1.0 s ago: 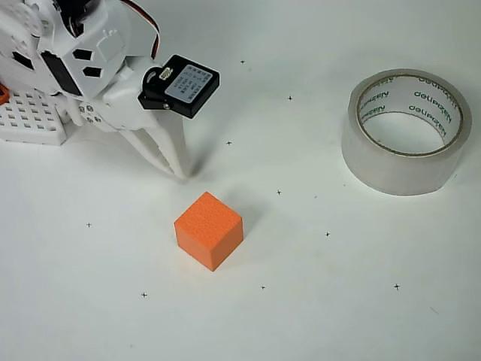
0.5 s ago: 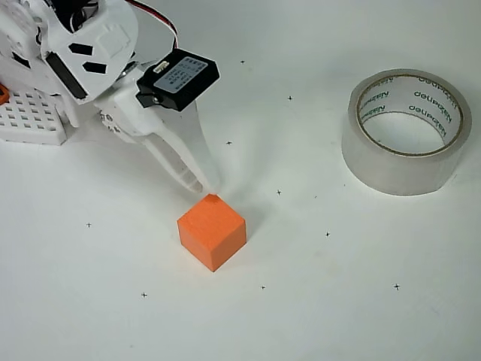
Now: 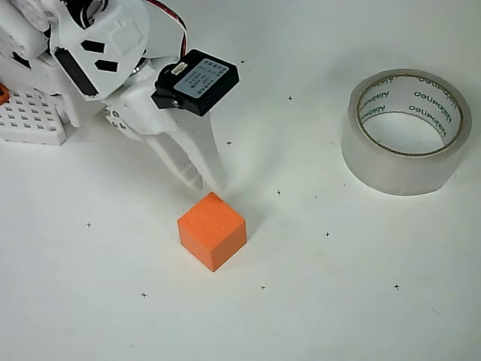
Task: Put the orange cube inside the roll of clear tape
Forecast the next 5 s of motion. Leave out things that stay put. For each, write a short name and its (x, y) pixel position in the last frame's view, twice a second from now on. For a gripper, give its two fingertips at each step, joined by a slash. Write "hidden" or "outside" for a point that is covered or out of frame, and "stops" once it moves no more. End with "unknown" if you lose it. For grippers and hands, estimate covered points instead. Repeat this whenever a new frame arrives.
orange cube: (212, 232) (212, 232) (212, 232) (212, 232) (212, 232) (212, 232) (211, 232) (213, 232) (219, 232) (246, 215) (290, 185)
white robot gripper: (200, 189)/(221, 191) (195, 186)/(238, 194) (187, 187)/(241, 202) (181, 192)/(241, 211) (176, 198)/(241, 221) (168, 203)/(234, 228) (173, 210)/(242, 233) (177, 215)/(243, 240) (186, 219)/(245, 243) (214, 207)/(272, 226) (256, 181)/(318, 193)

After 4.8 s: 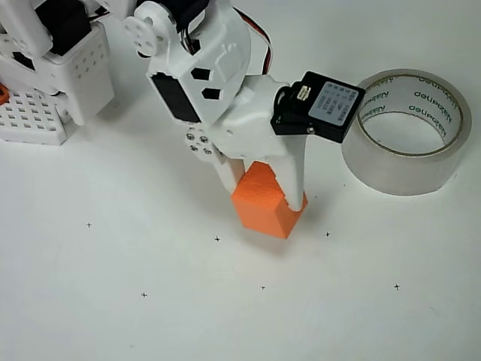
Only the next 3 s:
orange cube: (269, 200) (322, 162) (361, 127) (381, 102) (400, 92) (398, 110) (394, 125)
white robot gripper: (235, 196)/(296, 211) (286, 160)/(352, 168) (327, 128)/(392, 130) (352, 111)/(413, 104) (372, 104)/(432, 92) (371, 105)/(438, 89) (359, 118)/(437, 99)

